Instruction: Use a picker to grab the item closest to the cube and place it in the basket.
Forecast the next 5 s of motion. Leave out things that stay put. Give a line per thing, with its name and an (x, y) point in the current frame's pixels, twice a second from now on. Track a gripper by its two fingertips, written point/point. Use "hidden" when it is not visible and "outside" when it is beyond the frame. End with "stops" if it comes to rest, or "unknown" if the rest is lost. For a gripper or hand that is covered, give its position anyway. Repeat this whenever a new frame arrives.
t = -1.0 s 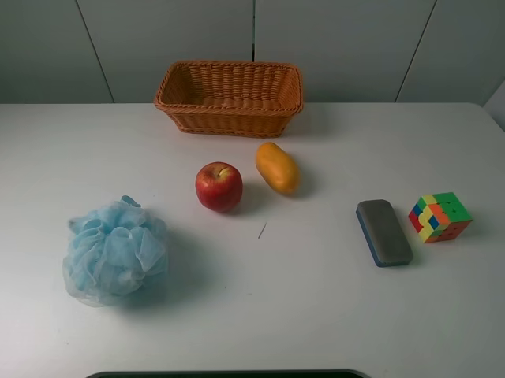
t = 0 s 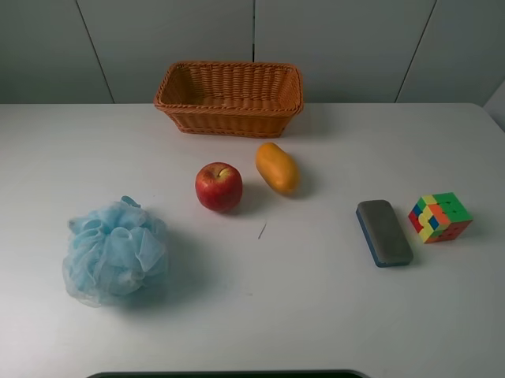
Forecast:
grey and blue board eraser: (384, 233) (384, 233) (384, 233) (384, 233) (384, 233) (383, 235) (382, 238) (371, 199) (327, 66) (234, 28) (226, 71)
black robot gripper: outside (418, 62)/(496, 49) (351, 132)/(419, 118) (338, 187)/(397, 173) (345, 214)/(402, 200) (352, 233)/(401, 220) (357, 236)/(394, 226) (347, 195)/(384, 185) (305, 56)/(345, 49) (214, 18)/(249, 13) (209, 60)/(242, 55)

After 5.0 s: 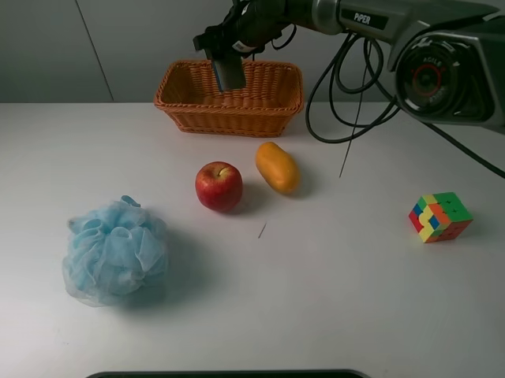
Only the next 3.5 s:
grey and blue board eraser: (227, 68) (215, 95) (212, 102) stops
black robot gripper: (210, 60)/(240, 55) (207, 61)/(254, 52) outside outside outside outside outside outside

